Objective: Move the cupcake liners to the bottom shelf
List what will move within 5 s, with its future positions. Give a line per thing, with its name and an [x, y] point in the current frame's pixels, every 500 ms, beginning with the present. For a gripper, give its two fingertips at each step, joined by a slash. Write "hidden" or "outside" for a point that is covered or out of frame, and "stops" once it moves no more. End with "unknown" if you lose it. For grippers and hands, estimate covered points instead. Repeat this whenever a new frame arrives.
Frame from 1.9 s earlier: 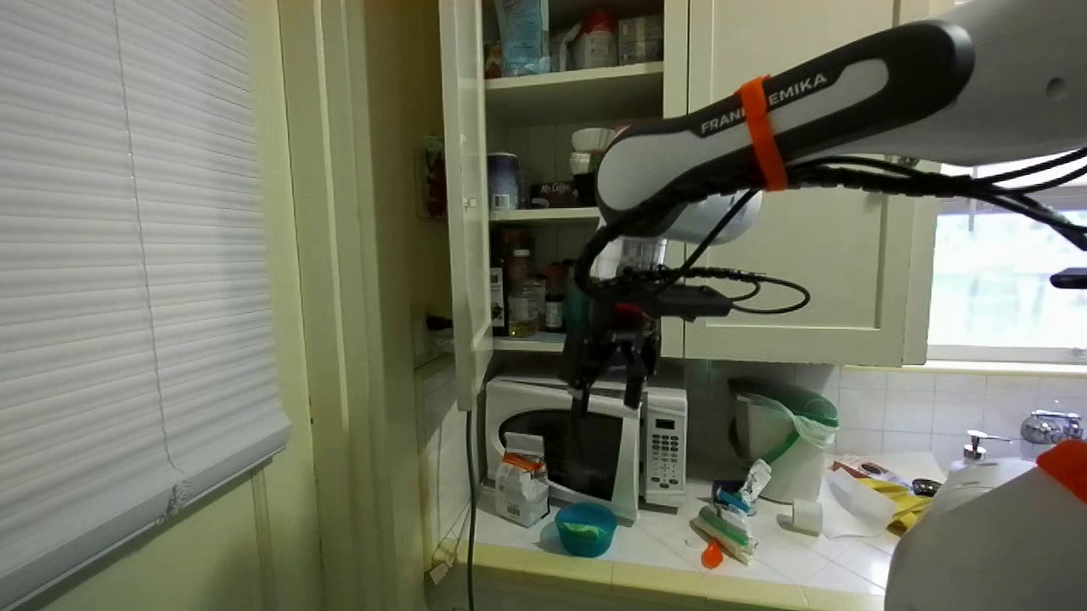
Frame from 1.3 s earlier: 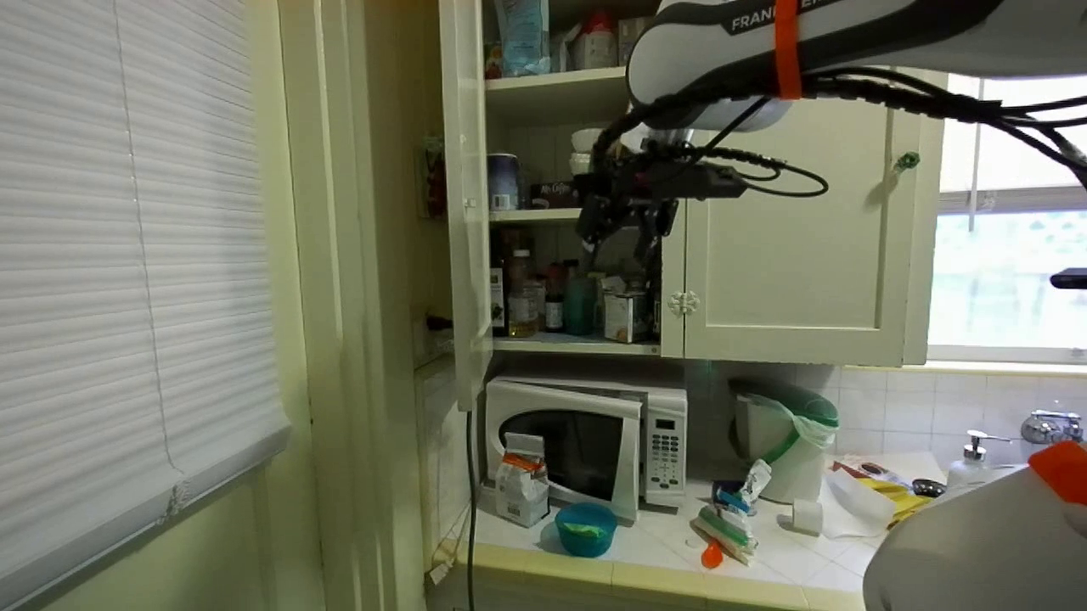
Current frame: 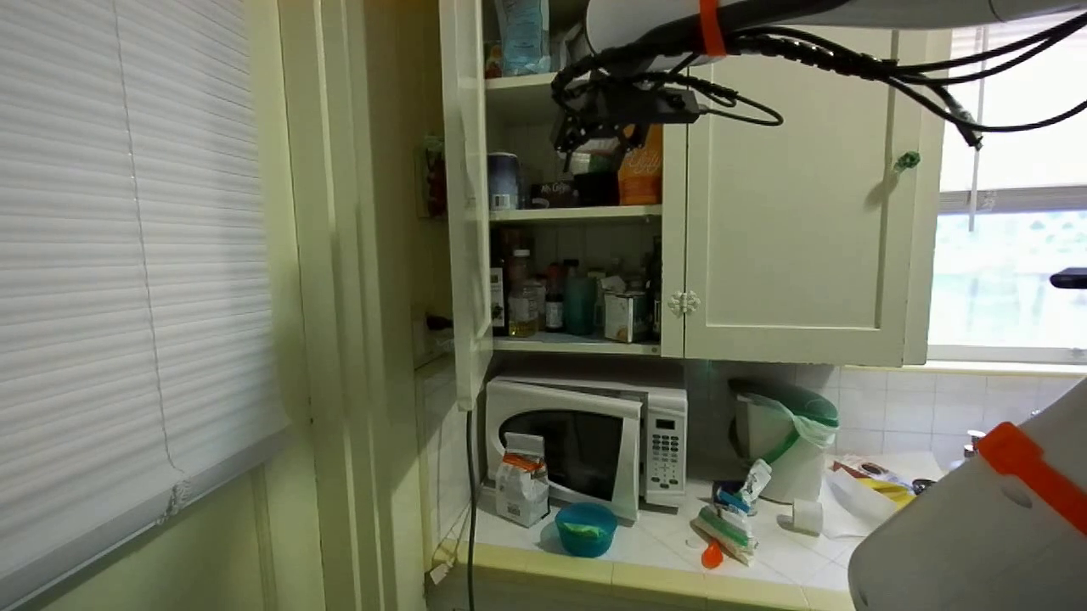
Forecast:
gripper: [615, 168]/[567, 171] [622, 122]/[575, 123] [603, 112]/[560, 113] [598, 105]/[556, 106] [588, 86]/[548, 86] [580, 69]/[539, 68] [583, 67]/[542, 66] [576, 64]/[536, 65] [566, 62]/[526, 61] [564, 84]/[525, 81] [579, 116]/[541, 115]

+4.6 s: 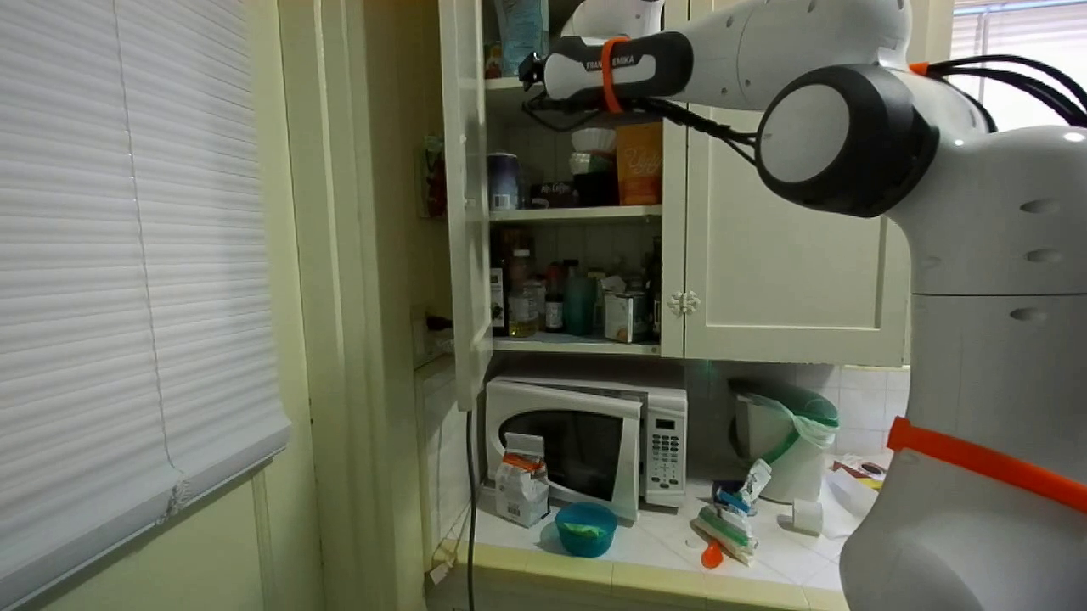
gripper: [566, 90]/[527, 88] [584, 123]/[546, 122] [594, 133]/[557, 137] [594, 126]/[560, 142] [593, 123]/[564, 147] [584, 127]/[567, 145] [578, 130]/[577, 132] [575, 125]/[575, 125] [561, 121]/[561, 122] [555, 119]/[555, 119] [553, 130]/[553, 130]

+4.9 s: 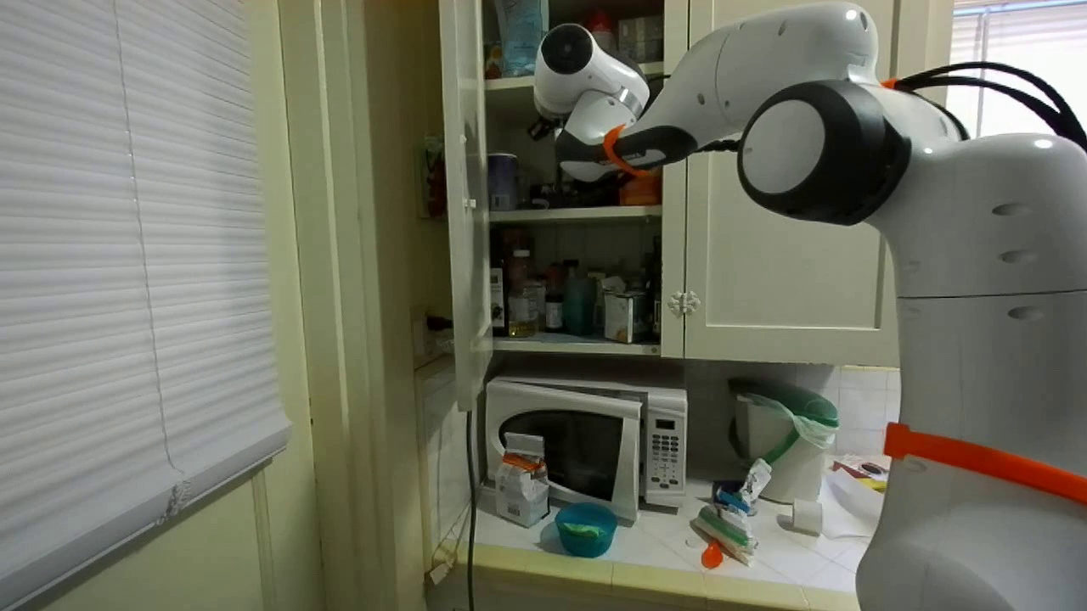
white paper cupcake liners: hidden hidden hidden hidden [600, 246] [601, 268] [593, 285] [583, 296] [578, 303] [575, 313] [574, 320]
gripper: [553, 128]/[553, 128] [556, 148]/[556, 148] [558, 171]/[557, 171] [559, 197]/[558, 197] [570, 220]/[570, 220] [569, 246]/[568, 246] [562, 267]/[561, 267] [550, 276]/[549, 276] [546, 285]/[545, 285] [541, 296]/[540, 297] [542, 300]/[542, 300]

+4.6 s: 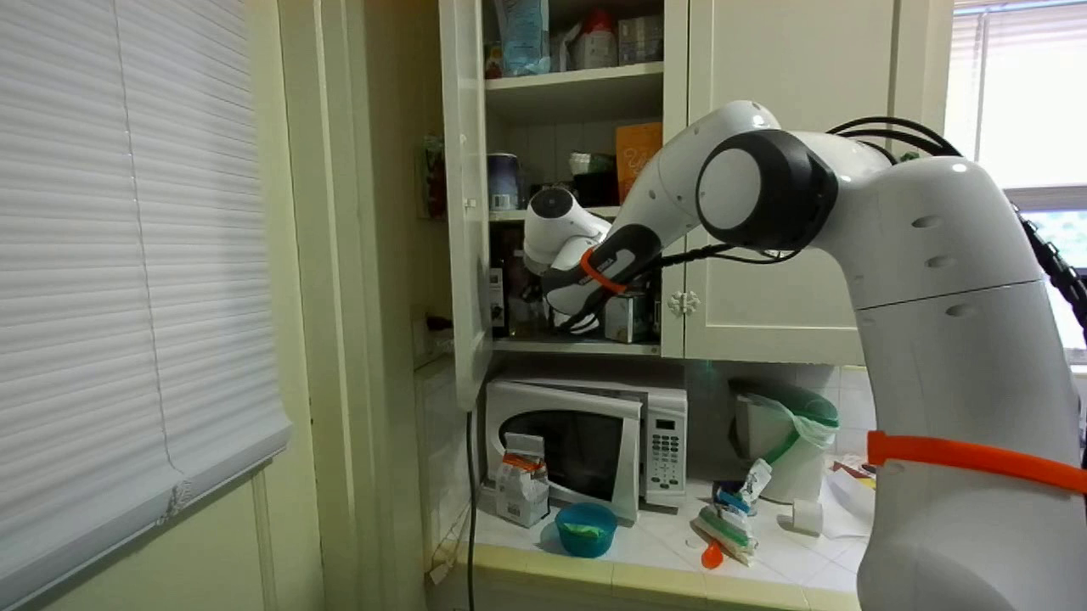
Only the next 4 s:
gripper: [540, 298]/[540, 298] [543, 301]/[543, 302] [546, 305]/[546, 305] [551, 299]/[542, 309] [555, 285]/[534, 308] [554, 282]/[527, 303] [563, 279]/[531, 295] [569, 281]/[532, 289] [573, 280]/[534, 283]

